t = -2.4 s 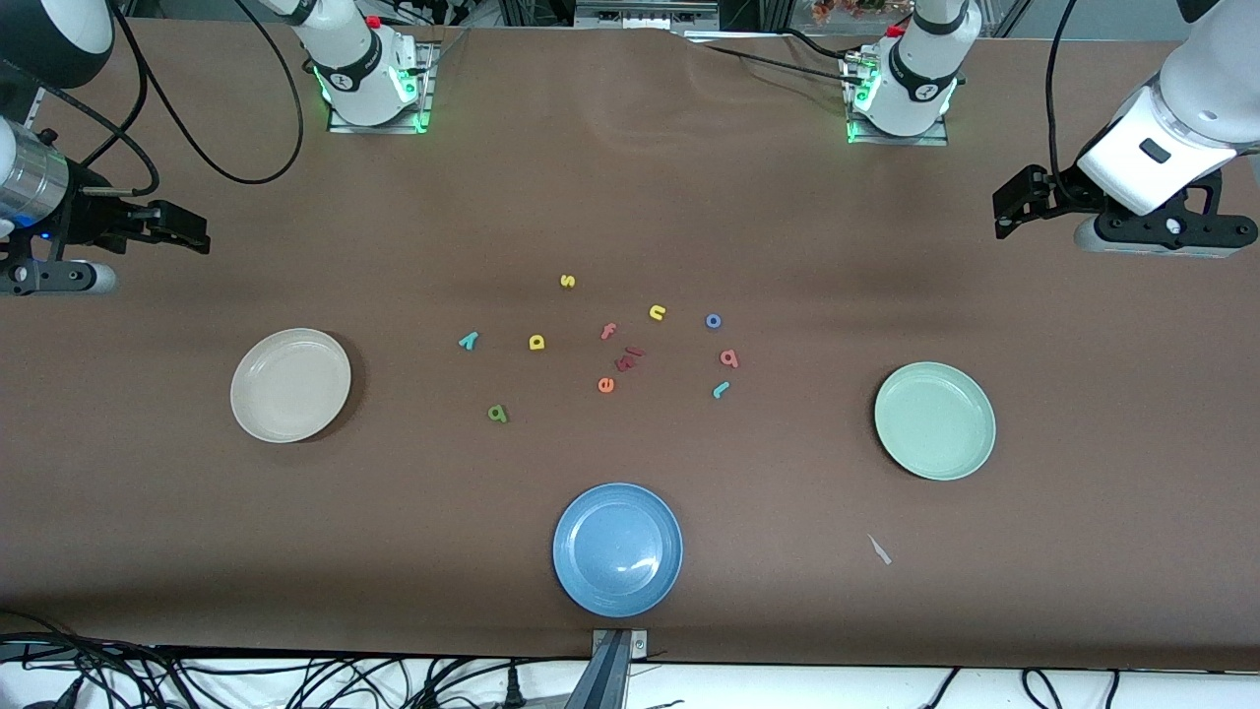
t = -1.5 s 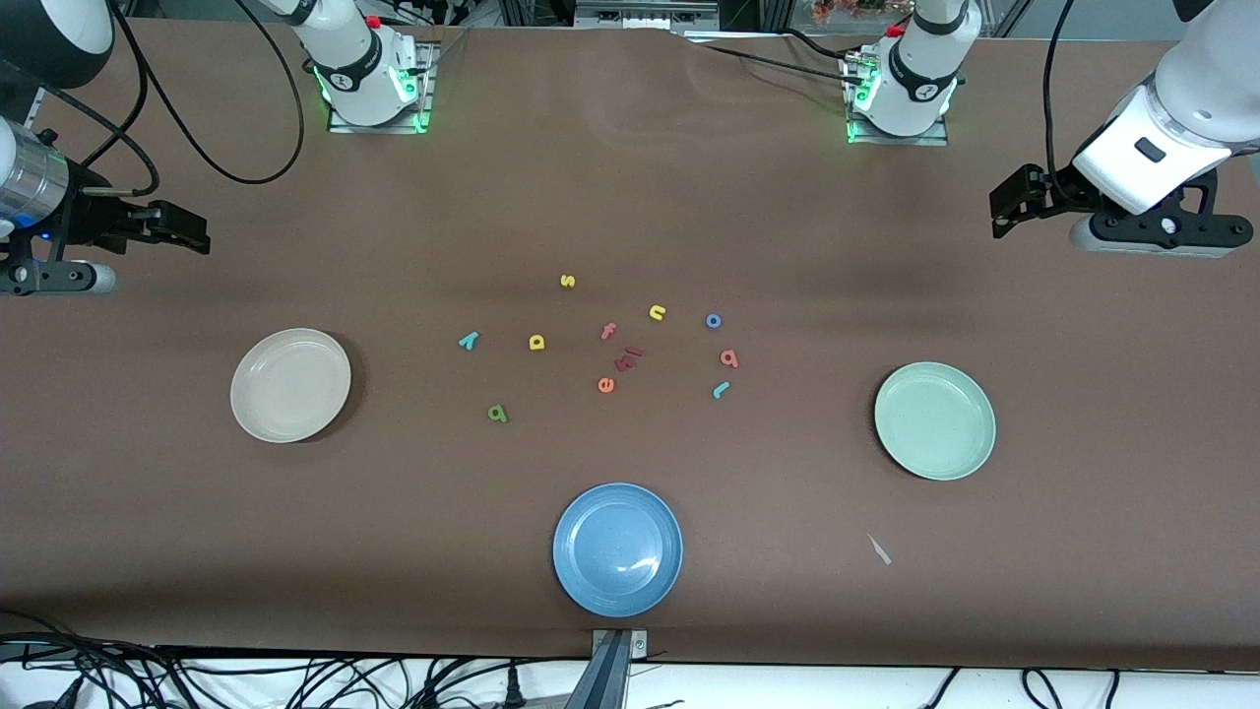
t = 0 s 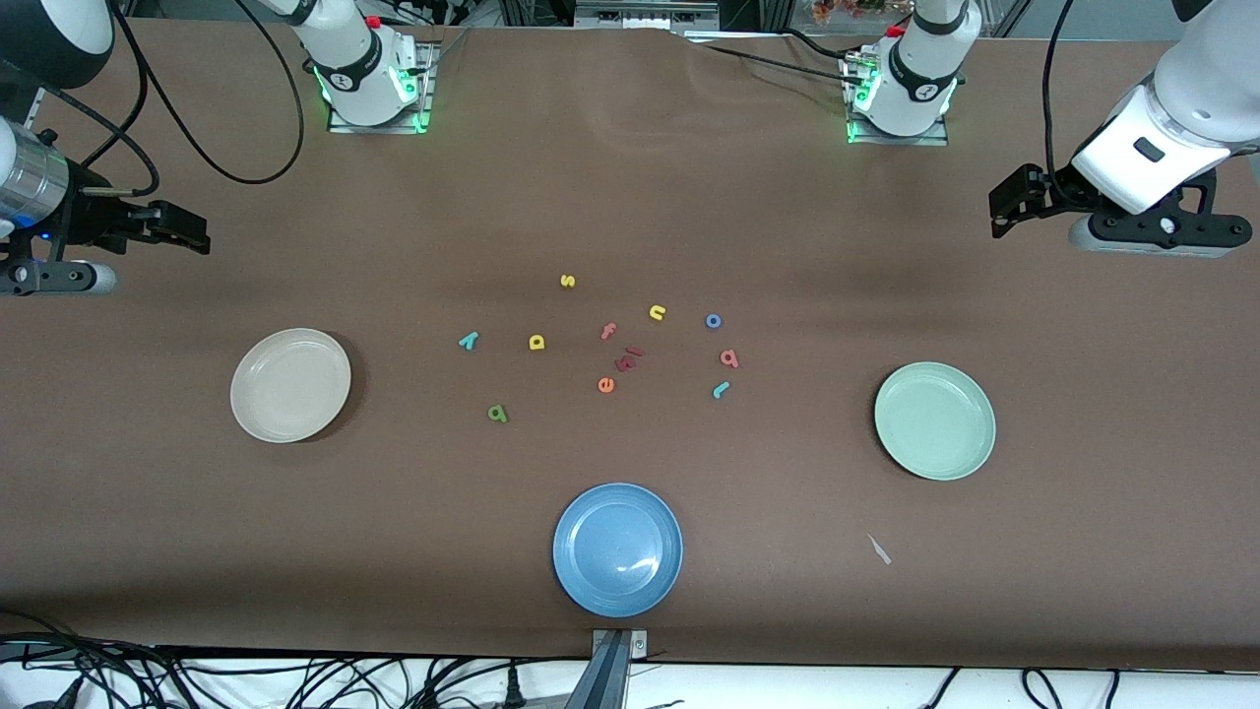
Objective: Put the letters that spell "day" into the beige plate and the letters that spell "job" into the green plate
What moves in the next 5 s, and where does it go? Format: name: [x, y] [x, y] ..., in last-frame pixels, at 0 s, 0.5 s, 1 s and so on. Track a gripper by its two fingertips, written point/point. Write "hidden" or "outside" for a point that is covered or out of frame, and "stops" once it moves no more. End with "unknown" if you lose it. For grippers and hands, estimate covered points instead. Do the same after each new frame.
robot's left gripper: [995, 231]/[1075, 236] [994, 231]/[1075, 236] [994, 231]/[1074, 236] [994, 231]/[1074, 236] [994, 231]/[1074, 236] [994, 231]/[1074, 236] [994, 231]/[1074, 236] [994, 231]/[1074, 236] [946, 251]/[1023, 261] [819, 292]/[885, 302] [723, 310]/[780, 311]
robot's right gripper: [129, 248]/[205, 248] [129, 248]/[205, 248] [129, 248]/[205, 248] [129, 248]/[205, 248] [129, 248]/[205, 248] [129, 248]/[205, 248] [129, 248]/[205, 248] [129, 248]/[205, 248] [132, 248]/[208, 248] [144, 251]/[219, 249] [216, 266]/[288, 267]

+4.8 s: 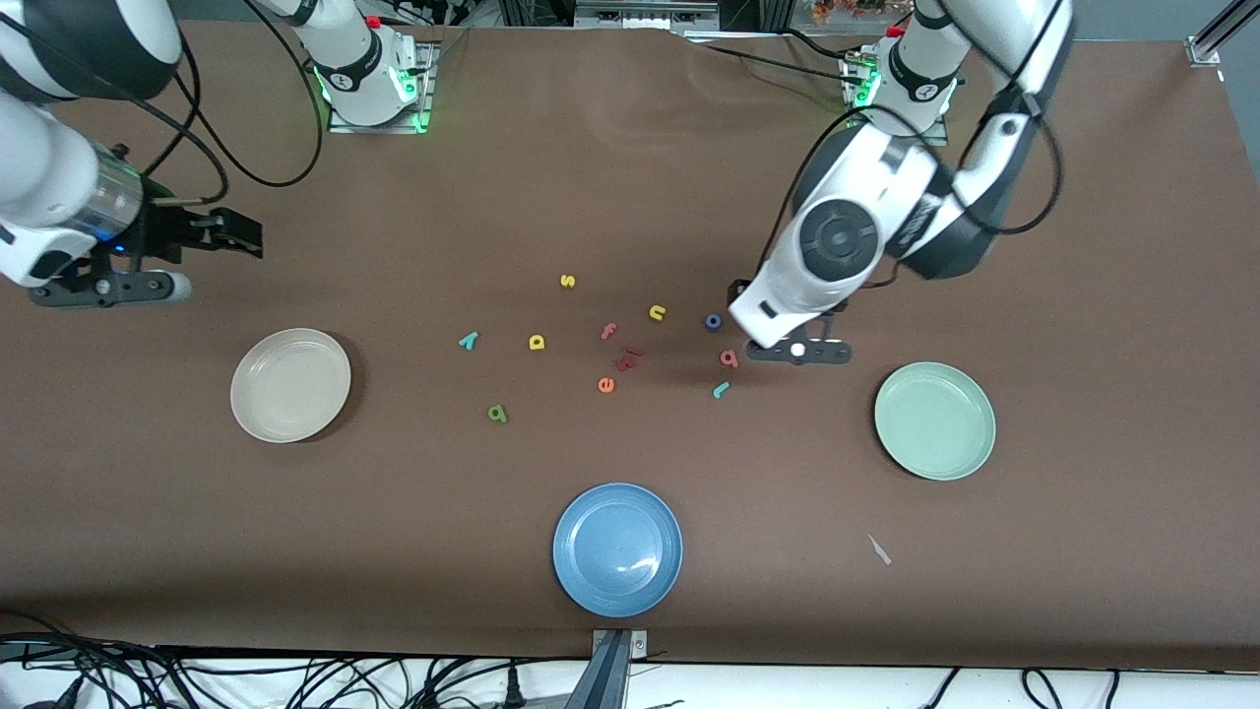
teal letter y: [469, 341] [469, 341] [469, 341] [469, 341] [469, 341] [469, 341] [469, 341] [469, 341] [457, 343] [395, 352] [315, 360]
red letter b: [728, 358] hidden hidden hidden hidden hidden hidden hidden hidden [925, 404] [925, 404]
robot's left gripper: [746, 304]/[807, 307] [710, 333]/[749, 333] [711, 353]/[745, 353] [711, 357]/[742, 357] [720, 360]/[735, 360] [745, 364]/[761, 364] [888, 399]/[904, 401] [922, 402]/[940, 405] [879, 396]/[932, 410] [785, 365]/[834, 392] [728, 368]/[766, 404]
robot's right gripper: [184, 257]/[258, 253] [285, 281]/[352, 288] [342, 297]/[399, 310] [437, 303]/[484, 327] [459, 314]/[500, 337] [457, 322]/[495, 345] [460, 330]/[486, 345] [468, 337]/[477, 343] [468, 338]/[473, 341] [394, 343]/[401, 346] [307, 354]/[314, 354]

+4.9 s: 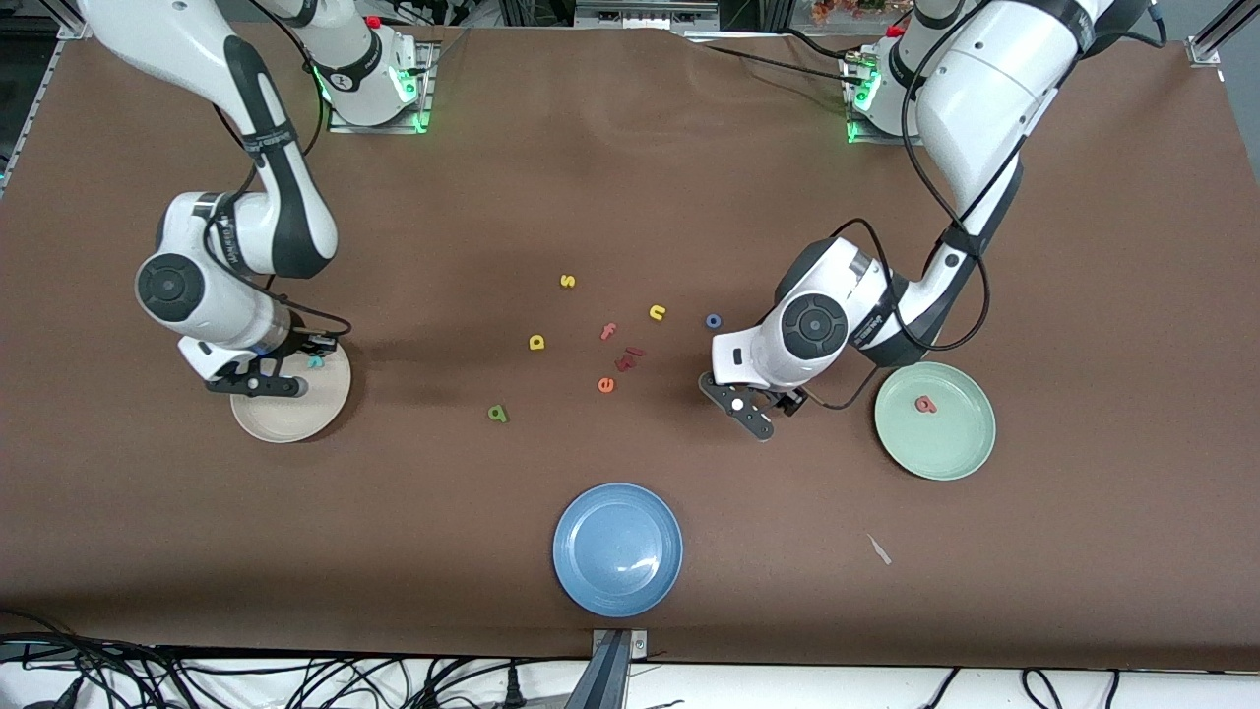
robot's left gripper: [732, 365]/[772, 399] [716, 374]/[737, 396] [714, 374]/[733, 395] [718, 381]/[723, 387] [769, 391]/[774, 396] [913, 401]/[918, 406] [915, 396]/[920, 400] [897, 394]/[914, 410] [875, 365]/[918, 401] [784, 333]/[838, 349] [683, 317]/[735, 311]
robot's right gripper: [316, 352]/[324, 352] [293, 365]/[323, 365] [334, 356]/[388, 357] [411, 345]/[464, 349] [478, 334]/[530, 338] [502, 337]/[552, 338] [509, 342]/[555, 342] [519, 343]/[551, 342] [529, 345]/[544, 345] [494, 357]/[509, 355] [384, 369]/[401, 365]

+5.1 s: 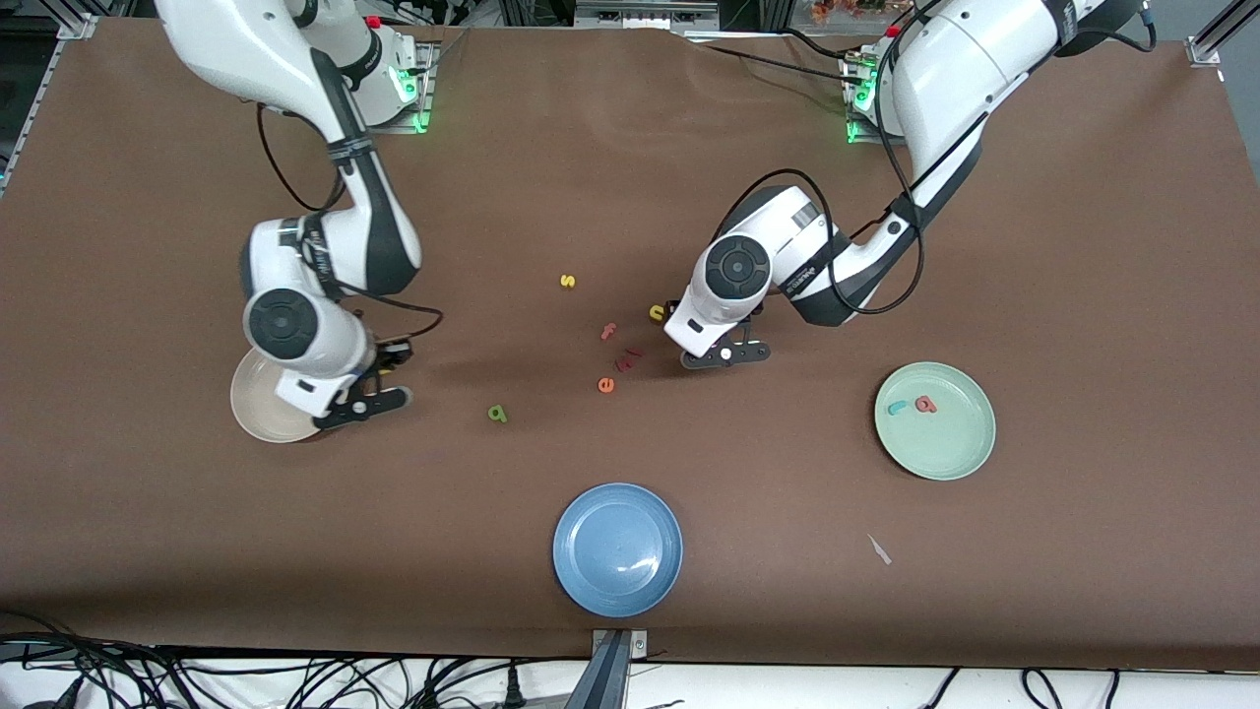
robot's left gripper: [683, 318]/[732, 312] [694, 321]/[727, 317] [695, 319]/[724, 316] [701, 322]/[716, 321] [737, 333]/[752, 332] [812, 356]/[828, 357] [895, 386]/[912, 391] [914, 421]/[930, 427] [905, 425]/[946, 440] [936, 402]/[1001, 420] [1010, 347]/[1088, 360]
robot's right gripper: [369, 369]/[385, 365] [289, 365]/[306, 363] [279, 381]/[319, 376] [318, 391]/[372, 379] [389, 393]/[442, 379] [434, 407]/[485, 389] [467, 421]/[515, 402] [481, 425]/[521, 406] [483, 426]/[512, 410] [492, 423]/[507, 414] [494, 422]/[506, 415]

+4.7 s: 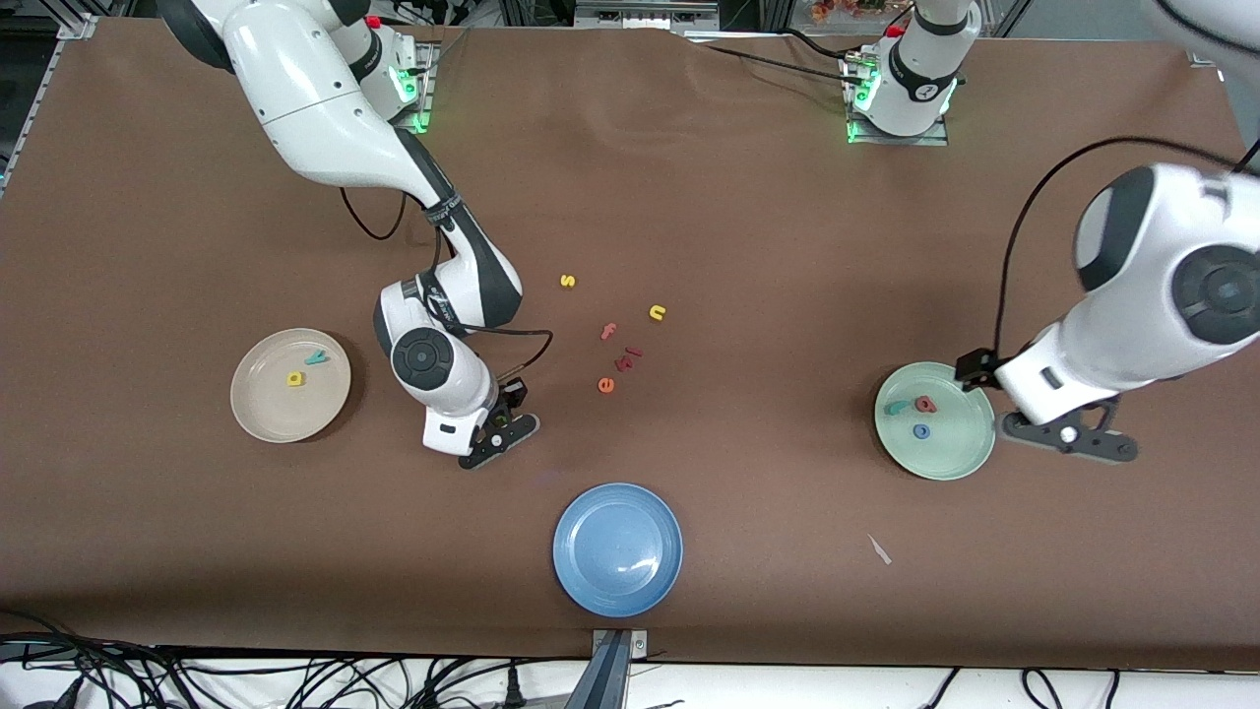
robot's left gripper: [967, 383]/[1038, 399] [1018, 331]/[1098, 342] [1016, 294]/[1097, 302] [1013, 256]/[1093, 264] stops
robot's right gripper: [494, 422]/[506, 415] [493, 421]/[506, 413] [452, 419]/[466, 412] [345, 399]/[360, 395] [268, 388]/[284, 385] [263, 386]/[314, 376] [289, 371]/[346, 359] [284, 337]/[346, 328] [195, 248]/[265, 242] [155, 215]/[225, 213] [137, 223]/[209, 222]

